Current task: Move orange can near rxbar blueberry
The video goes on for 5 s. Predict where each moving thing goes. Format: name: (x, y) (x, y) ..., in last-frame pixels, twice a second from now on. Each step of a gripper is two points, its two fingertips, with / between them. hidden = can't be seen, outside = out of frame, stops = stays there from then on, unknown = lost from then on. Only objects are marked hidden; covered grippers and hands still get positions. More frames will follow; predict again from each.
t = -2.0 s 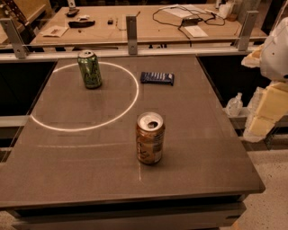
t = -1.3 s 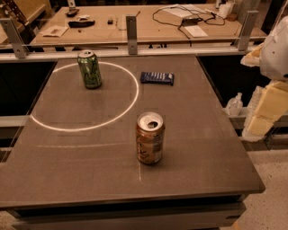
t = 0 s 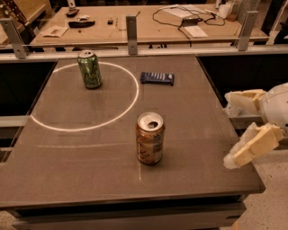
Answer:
orange can: (150, 138) (150, 138) (150, 138) (150, 138) (150, 138) (150, 138) (150, 138) (149, 136) (148, 134) (148, 126) (154, 119)
robot gripper: (227, 96)/(228, 163) (210, 104)/(205, 168) (204, 106)/(196, 170) (184, 116)/(177, 183) (161, 128)/(157, 195) (152, 130)/(144, 194) (149, 129)/(140, 188) (149, 121)/(138, 171) (148, 112)/(136, 154) (146, 117)/(138, 139) (151, 110)/(143, 130)

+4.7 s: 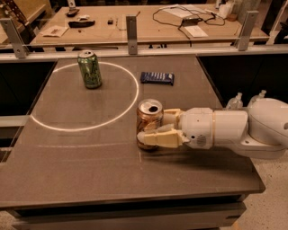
orange can: (150, 125) (156, 116) (163, 106) (164, 105) (168, 97) (172, 86) (176, 75) (186, 72) (194, 73) (198, 75) (196, 75)
robot gripper: (148, 115)/(140, 137) (153, 108)/(145, 126) (161, 99)/(152, 115) (162, 98)/(152, 113) (166, 90)/(156, 105) (171, 80)/(162, 94) (176, 69)/(167, 83) (186, 66)/(175, 78) (194, 67)/(184, 79) (198, 69)/(188, 80) (196, 68)/(185, 78)

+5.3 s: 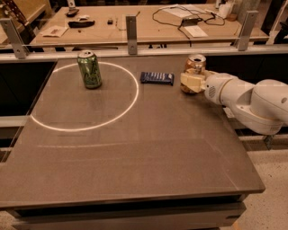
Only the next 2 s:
robot gripper: (193, 67)/(182, 77) (190, 67)/(179, 76) (190, 67)/(178, 77) (202, 67)/(176, 80) (215, 66)/(173, 84)

